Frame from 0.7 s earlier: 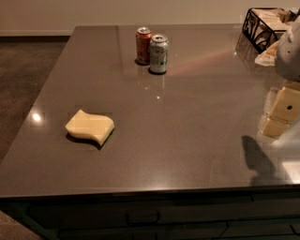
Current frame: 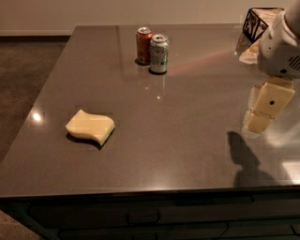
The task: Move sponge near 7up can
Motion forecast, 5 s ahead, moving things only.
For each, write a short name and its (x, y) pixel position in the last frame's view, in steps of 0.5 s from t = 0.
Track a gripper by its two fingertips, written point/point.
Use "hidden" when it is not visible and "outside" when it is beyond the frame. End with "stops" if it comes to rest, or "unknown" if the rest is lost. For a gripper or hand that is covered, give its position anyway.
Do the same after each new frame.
yellow sponge: (90, 127) (90, 127) (90, 127) (90, 127) (90, 127) (91, 127) (93, 125) (101, 118) (120, 99) (137, 86) (153, 77)
robot gripper: (250, 135)/(249, 113) (203, 132)/(203, 111) (162, 137)/(162, 115) (127, 146)/(129, 122) (109, 154)/(112, 128) (99, 156)/(103, 129) (99, 147)/(103, 127) (105, 133)/(108, 119) (123, 113)/(126, 100) (139, 98)/(141, 86) (154, 88)/(155, 77)

